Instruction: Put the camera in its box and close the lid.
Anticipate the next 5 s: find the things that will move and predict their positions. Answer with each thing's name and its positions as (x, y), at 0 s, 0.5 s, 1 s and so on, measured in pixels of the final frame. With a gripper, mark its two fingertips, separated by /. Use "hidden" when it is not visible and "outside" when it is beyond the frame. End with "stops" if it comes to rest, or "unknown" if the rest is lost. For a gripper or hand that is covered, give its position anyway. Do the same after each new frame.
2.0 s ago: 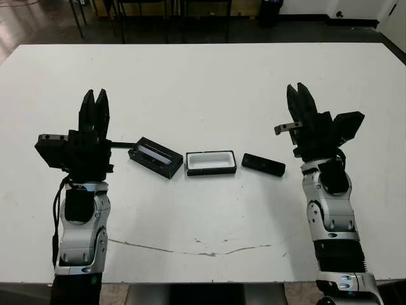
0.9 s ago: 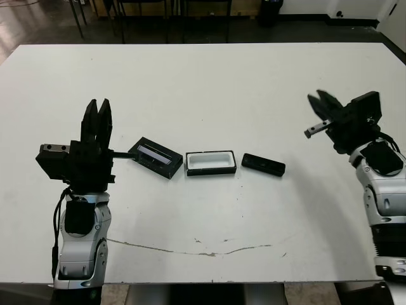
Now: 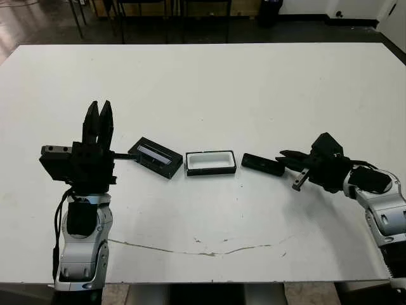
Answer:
slim black camera: (263, 165) (263, 165) (263, 165) (263, 165) (263, 165) (263, 165) (262, 166) (260, 168) (259, 170) stops
right gripper: (275, 158)/(280, 152) (278, 164)/(280, 158) (271, 175)/(273, 168) (278, 160)/(282, 154) (297, 120)/(304, 114) (285, 144)/(289, 138) (281, 164)/(284, 158) (285, 169)/(288, 163) (291, 167)/(295, 160) (296, 153)/(301, 147) (277, 149)/(287, 140)

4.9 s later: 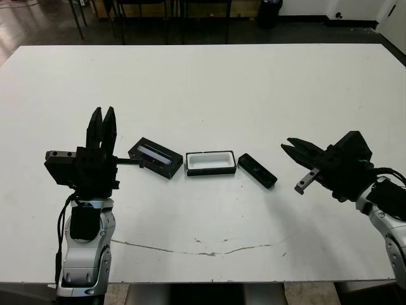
slim black camera: (258, 171) (258, 171) (258, 171) (258, 171) (258, 171) (258, 171) (271, 142) (258, 123) (234, 133) (227, 145) (223, 154)
left gripper: (100, 107)/(112, 107) (100, 107)/(112, 107) (100, 109)/(111, 108) (100, 110)/(111, 109) (101, 111)/(112, 111) (101, 112)/(113, 112) (102, 112)/(113, 112) (103, 114)/(114, 113) stops
right gripper: (281, 145)/(287, 139) (263, 166)/(287, 145) (255, 181)/(284, 153) (248, 191)/(281, 162) (247, 188)/(274, 170) (253, 182)/(270, 172) (271, 153)/(285, 143) (261, 132)/(272, 120) (243, 140)/(245, 124) (239, 149)/(237, 133) (235, 158)/(232, 142)

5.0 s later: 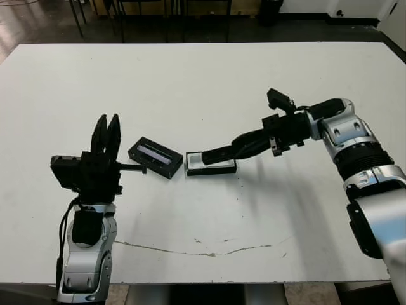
slim black camera: (223, 154) (221, 156) (219, 157) (210, 159) stops
left gripper: (105, 114)/(116, 114) (105, 114)/(116, 114) (104, 114)/(115, 114) (104, 115)/(116, 114) (104, 116)/(116, 116) (104, 116)/(117, 116) (101, 113)/(113, 112) (131, 96)/(138, 99) (155, 103)/(157, 108) (158, 130)/(157, 135) (157, 153)/(154, 159)
right gripper: (235, 158)/(232, 142) (233, 160)/(229, 144) (230, 161)/(227, 146) (220, 164)/(218, 149) (220, 166)/(218, 151) (226, 154)/(228, 117) (234, 134)/(252, 99) (247, 126)/(263, 109) (254, 131)/(261, 121) (255, 136)/(261, 127) (256, 140)/(261, 132)

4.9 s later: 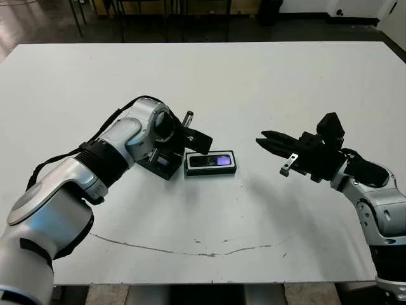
black box lid: (155, 158) (138, 166) (122, 173) (117, 175) (117, 175) (117, 175) (117, 175) (117, 175) (117, 175) (117, 175) (120, 156)
left gripper: (160, 151)/(157, 157) (144, 160)/(141, 166) (128, 169)/(124, 175) (164, 166)/(163, 174) (139, 135)/(147, 141) (94, 141)/(131, 153) (89, 152)/(136, 163) (93, 161)/(144, 170) (92, 170)/(142, 179) (96, 177)/(143, 185) (98, 160)/(141, 169)
right gripper: (256, 140)/(261, 132) (256, 140)/(261, 132) (256, 140)/(261, 132) (255, 140)/(261, 132) (256, 141)/(261, 133) (253, 144)/(258, 136) (251, 146)/(256, 138) (250, 147)/(255, 140) stops

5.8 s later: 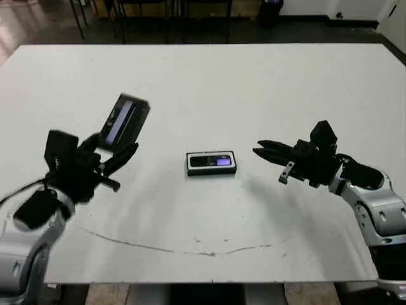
black box lid: (124, 125) (171, 118) (194, 137) (200, 141) (204, 146) (207, 151) (210, 156) (212, 158) (216, 161) (219, 163) (212, 163)
left gripper: (100, 133)/(138, 144) (151, 114)/(172, 140) (176, 126)/(186, 154) (181, 130)/(189, 157) (184, 137)/(193, 162) (188, 144)/(197, 168) (191, 147)/(198, 174) (192, 149)/(199, 177) (197, 151)/(202, 179) (202, 151)/(206, 180) (213, 148)/(215, 184)
right gripper: (252, 149)/(258, 142) (266, 136)/(271, 129) (280, 125)/(286, 118) (283, 126)/(289, 119) (283, 127)/(289, 120) (283, 128)/(289, 121) (283, 129)/(288, 122) (282, 130)/(288, 123) (282, 131)/(287, 123) (281, 132)/(286, 125) (280, 133)/(286, 126)

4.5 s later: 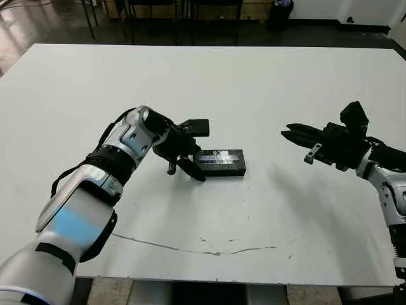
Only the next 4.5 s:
left gripper: (202, 151)/(206, 180) (213, 148)/(215, 184) (195, 151)/(190, 196) (156, 121)/(166, 170) (172, 105)/(191, 122) (189, 123)/(203, 130) (205, 149)/(213, 154) (195, 143)/(203, 146) (140, 111)/(151, 113) (84, 90)/(97, 91)
right gripper: (281, 132)/(286, 125) (280, 133)/(286, 126) (278, 135)/(284, 128) (277, 134)/(283, 127) (275, 133)/(280, 126) (274, 134)/(279, 127) (272, 136)/(277, 129) (272, 131)/(278, 125) (277, 119)/(285, 113) (284, 107)/(294, 102)

